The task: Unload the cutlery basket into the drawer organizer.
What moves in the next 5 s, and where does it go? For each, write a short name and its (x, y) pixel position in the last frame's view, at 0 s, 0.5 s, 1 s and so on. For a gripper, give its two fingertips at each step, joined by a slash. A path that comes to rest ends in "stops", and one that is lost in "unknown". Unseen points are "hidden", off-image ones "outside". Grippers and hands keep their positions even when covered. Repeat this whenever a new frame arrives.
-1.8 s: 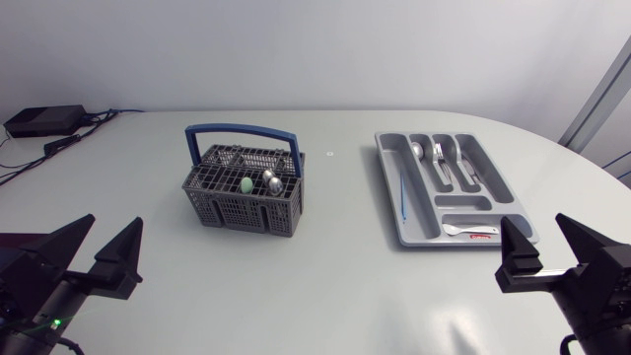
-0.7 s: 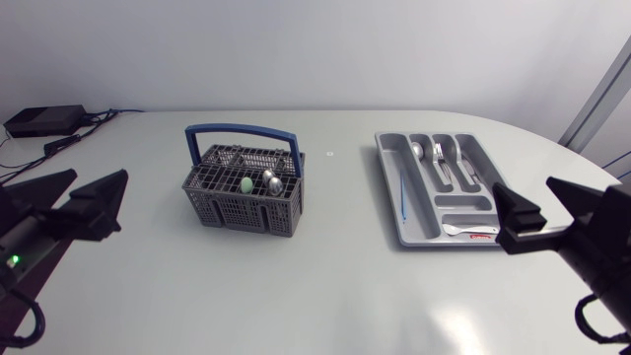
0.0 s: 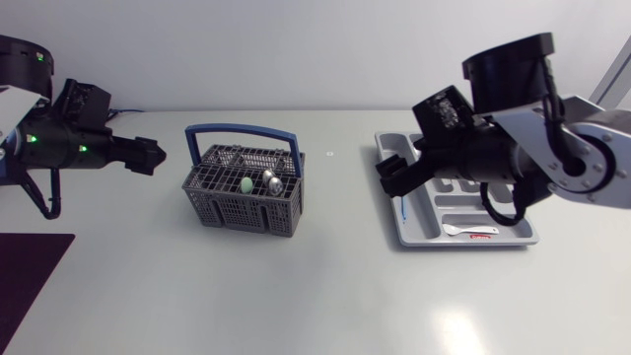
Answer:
gray cutlery basket with blue handle: (246, 185) (246, 185) (251, 186) (262, 194) (280, 222) (283, 220) (285, 219) (290, 219) (294, 221) (286, 224) (286, 224)
green plastic spoon: (248, 198) (248, 198) (254, 199) (265, 209) (286, 239) (289, 237) (291, 237) (296, 237) (303, 239) stops
metal teaspoon: (276, 198) (276, 198) (282, 199) (294, 210) (319, 242) (322, 240) (323, 240) (329, 240) stops
metal teaspoon: (270, 190) (270, 190) (276, 191) (288, 201) (311, 230) (313, 229) (314, 228) (319, 228) stops
robot's left gripper: (130, 155)/(170, 164) (171, 173)/(193, 187) (186, 179)/(201, 191) (206, 195)/(212, 202) (205, 228)/(209, 240) (201, 242)/(205, 256) (205, 209)/(211, 218) (224, 214)/(229, 222) (227, 223)/(232, 233) (211, 225)/(218, 237) (192, 206)/(204, 226)
robot's right gripper: (375, 171)/(416, 148) (320, 168)/(348, 145) (281, 163)/(304, 141) (292, 161)/(299, 153) (317, 189)/(323, 181) (318, 181)/(340, 154) (359, 179)/(375, 161) (368, 209)/(374, 203) (354, 205)/(360, 199) (352, 204)/(358, 198) (367, 230)/(377, 219)

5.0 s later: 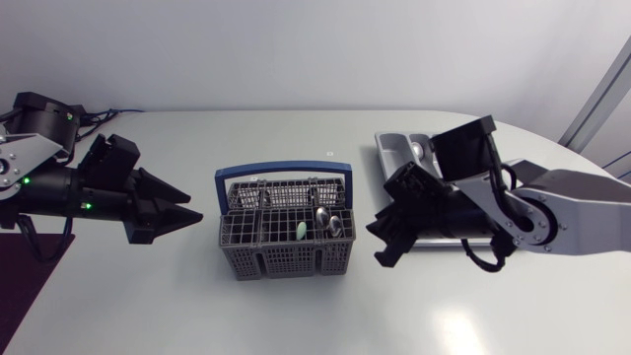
green plastic spoon: (301, 242) (297, 243) hidden hidden hidden hidden (294, 237) (288, 224) (275, 215) (277, 213) (288, 218)
robot's left gripper: (192, 206)/(204, 226) (213, 219)/(222, 236) (248, 211)/(263, 235) (281, 215)/(302, 241) (287, 229)/(300, 244) (291, 235)/(296, 241) (291, 239)/(293, 242) (283, 222)/(285, 224) (275, 210)/(278, 213) (277, 207)/(279, 211) (289, 193)/(290, 195)
robot's right gripper: (367, 230)/(377, 219) (353, 243)/(359, 236) (377, 233)/(401, 208) (380, 247)/(409, 215) (381, 248)/(410, 216) (383, 259)/(412, 227) (384, 257)/(412, 225) (381, 256)/(409, 223) (380, 260)/(408, 226) (378, 252)/(406, 215) (371, 253)/(396, 214)

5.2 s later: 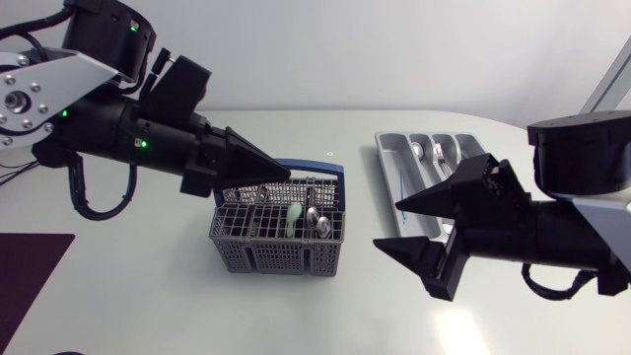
green plastic spoon: (292, 224) (291, 237) (291, 240) (291, 240) (291, 240) hidden hidden hidden hidden (278, 225) (318, 233)
robot's left gripper: (289, 185)/(290, 186) (288, 177)/(290, 180) (260, 203)/(255, 241) (271, 218)/(248, 254) (294, 214)/(268, 240) (299, 222)/(277, 239) (290, 239)/(285, 242) (282, 239)/(281, 240) (282, 240)/(281, 240) (265, 234)/(265, 234) (282, 227)/(282, 227)
robot's right gripper: (371, 246)/(396, 208) (368, 237)/(393, 196) (370, 244)/(394, 203) (368, 255)/(389, 215) (374, 250)/(396, 212) (375, 248)/(396, 211) (377, 247)/(399, 210) (381, 250)/(402, 214) (384, 249)/(407, 210) (390, 253)/(413, 212) (399, 268)/(421, 221)

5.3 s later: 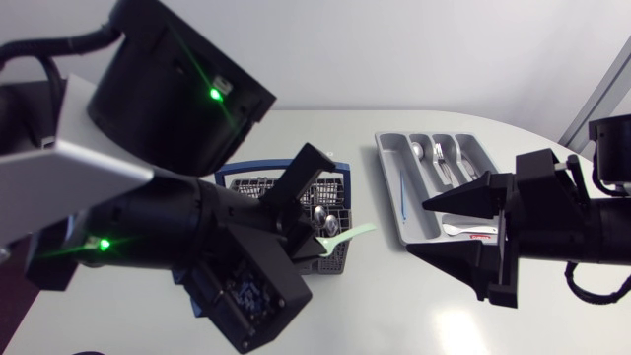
green plastic spoon: (342, 238) (377, 268) (376, 270) (374, 268) (379, 274) (381, 280) (392, 280) (433, 268) (477, 244) (493, 221) (486, 227)
robot's left gripper: (320, 260)/(320, 260) (358, 290)/(358, 291) (349, 290)/(348, 290) (349, 287)/(349, 287) (351, 290)/(351, 290) (349, 293)/(349, 293) (374, 253)/(338, 290) (345, 186)/(311, 245) (347, 184)/(339, 242) (344, 194)/(345, 244) (339, 195)/(348, 241)
robot's right gripper: (403, 251)/(421, 207) (396, 259)/(394, 215) (391, 298)/(375, 237) (376, 299)/(365, 263) (369, 293)/(363, 278) (365, 293)/(362, 287) (367, 299)/(365, 295) (423, 267)/(422, 264) (467, 249)/(467, 247) (479, 226)/(478, 224) (481, 231)/(481, 229)

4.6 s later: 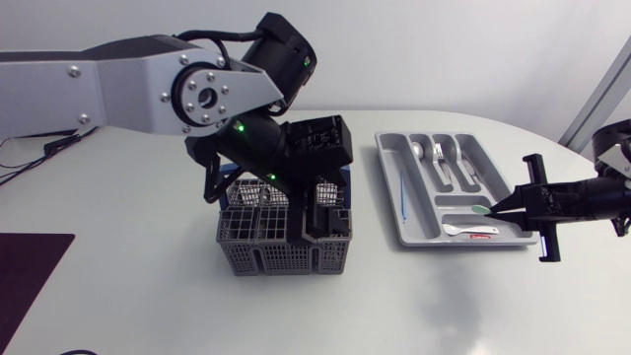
green plastic spoon: (496, 217) (484, 230) (478, 233) stops
robot's left gripper: (343, 194)/(345, 243) (337, 194)/(349, 239) (328, 199)/(346, 241) (326, 204)/(346, 245) (324, 210)/(335, 242) (330, 219)/(339, 228) (318, 225)/(332, 237) (312, 225)/(329, 240) (320, 221)/(338, 235) (329, 233)/(336, 238) (332, 233)/(332, 233)
robot's right gripper: (483, 218)/(483, 216) (478, 230)/(478, 229) (474, 230)/(475, 226) (478, 238)/(484, 202) (475, 222)/(495, 184) (473, 213)/(500, 178) (470, 227)/(497, 192) (470, 236)/(497, 200) (469, 242)/(495, 205) stops

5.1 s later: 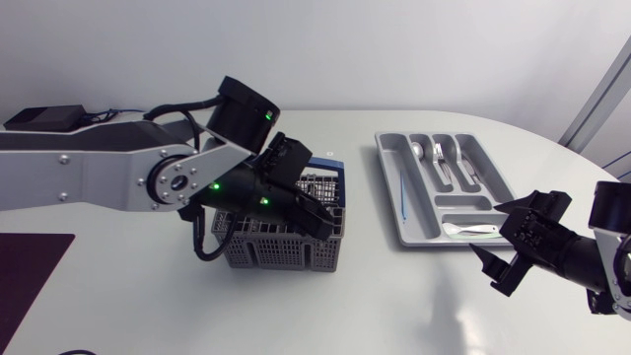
metal teaspoon: hidden (317, 201) (341, 183) (368, 202) (395, 221) (411, 232) (411, 232) (411, 232) (439, 216) (472, 225) (475, 228)
robot's left gripper: (330, 229)/(330, 229) (321, 203)/(321, 203) (339, 189)/(339, 189) (382, 234)/(382, 234) (408, 241)/(408, 241) (408, 236)/(408, 236) (407, 236)/(407, 236) (404, 219)/(405, 229) (374, 162)/(387, 186) (325, 146)/(350, 173) (299, 167)/(325, 196)
robot's right gripper: (468, 248)/(494, 210) (469, 246)/(495, 207) (458, 238)/(481, 195) (431, 238)/(444, 192) (410, 253)/(413, 224) (409, 247)/(410, 235) (406, 244)/(406, 241) (407, 243)/(407, 243) (438, 226)/(438, 226) (479, 230)/(479, 230) (486, 234)/(486, 234)

